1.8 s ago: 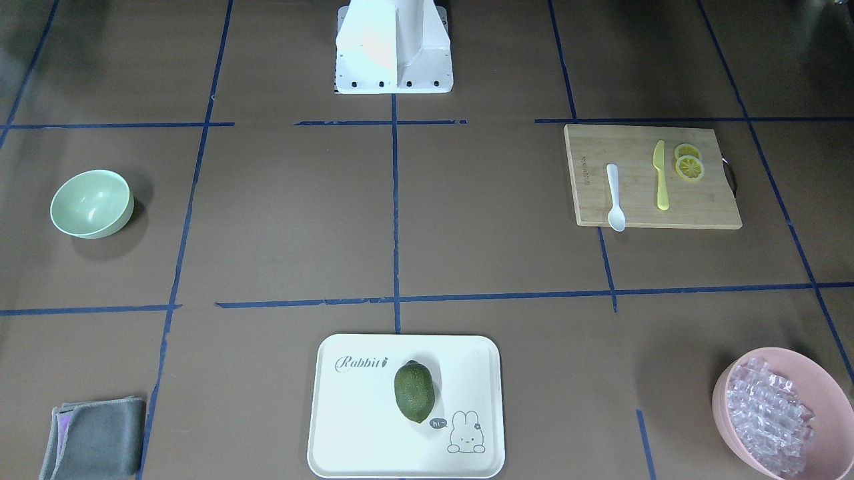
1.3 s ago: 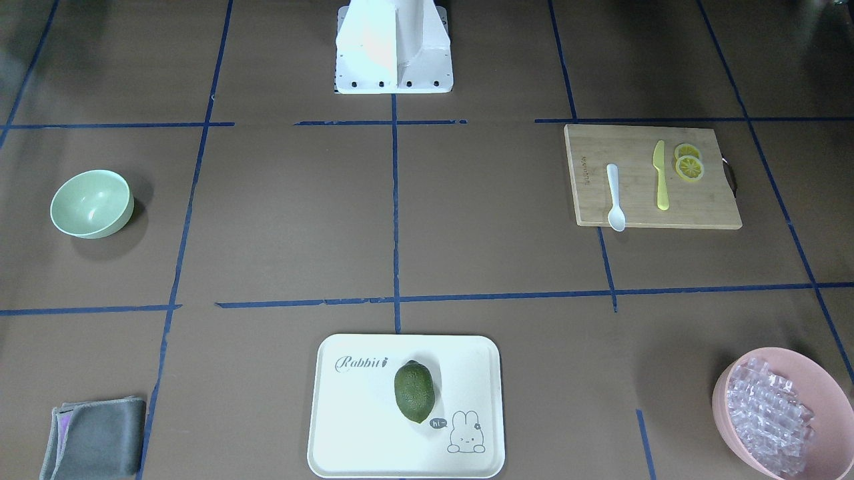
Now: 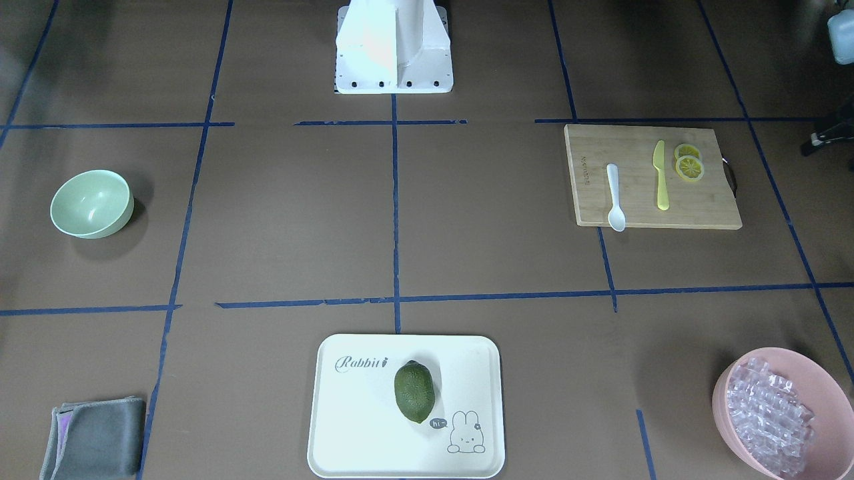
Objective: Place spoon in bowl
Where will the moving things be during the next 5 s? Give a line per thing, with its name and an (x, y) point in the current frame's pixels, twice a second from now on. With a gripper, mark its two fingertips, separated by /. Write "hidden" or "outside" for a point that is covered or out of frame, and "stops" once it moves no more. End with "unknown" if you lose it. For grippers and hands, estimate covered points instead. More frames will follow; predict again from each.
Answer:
robot's left gripper: (847, 166)/(804, 152) (741, 195)/(697, 180) (667, 199)/(623, 184) (644, 203)/(601, 190) (638, 207)/(598, 196) (627, 206)/(604, 199) (624, 205)/(604, 199) (621, 204)/(605, 199) (615, 202)/(609, 201) stops

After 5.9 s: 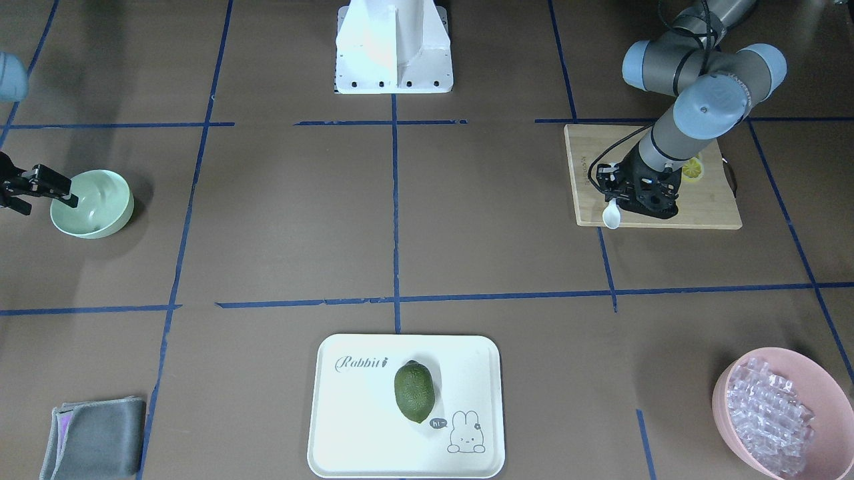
white plastic spoon: (614, 196) (594, 190) (575, 184) (556, 178) (518, 169) (482, 174) (448, 184) (413, 193) (400, 197) stops
mint green bowl: (92, 204) (141, 207) (190, 211) (240, 214) (343, 204) (374, 203) (384, 206) (393, 209) stops
robot's left gripper: (614, 201)/(607, 199) (612, 199)/(605, 197) (605, 195)/(598, 194) (560, 180)/(553, 179) (514, 168)/(506, 166) (484, 161)/(477, 160) (441, 167)/(434, 167) (414, 183)/(406, 182) (398, 201)/(391, 200) (402, 204)/(380, 202) (469, 203)/(425, 197)
robot's right gripper: (74, 203)/(30, 210) (76, 204)/(46, 209) (84, 214)/(81, 214) (200, 220)/(198, 220) (328, 204)/(326, 204) (361, 205)/(359, 205) (366, 196)/(342, 196) (258, 177)/(219, 173) (197, 172)/(158, 169) (186, 173)/(147, 170) (119, 181)/(77, 180)

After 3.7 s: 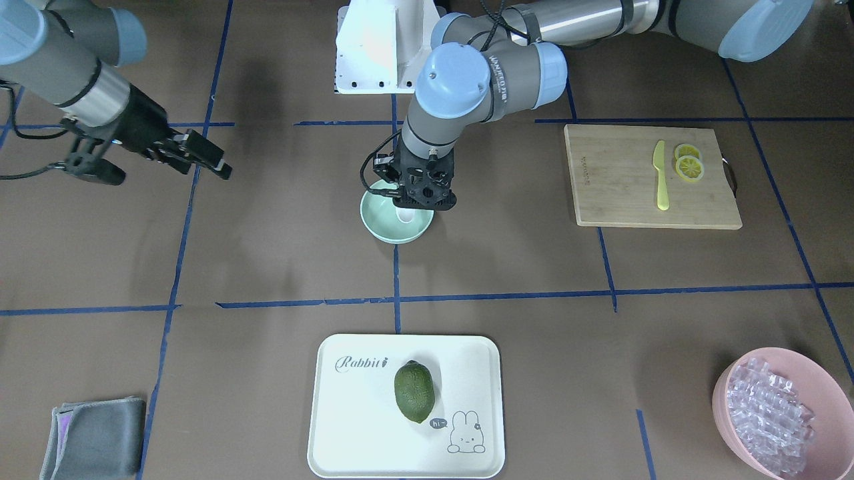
robot's left gripper: (407, 189)/(400, 189) (396, 204)/(388, 203) (413, 204)/(378, 200) (507, 205)/(463, 197) (671, 214)/(627, 200) outside/(813, 181) outside outside outside stops
robot's right gripper: (228, 175)/(190, 170) (192, 173)/(153, 169) (176, 174)/(136, 171) (83, 188)/(39, 189) outside outside outside outside outside outside outside

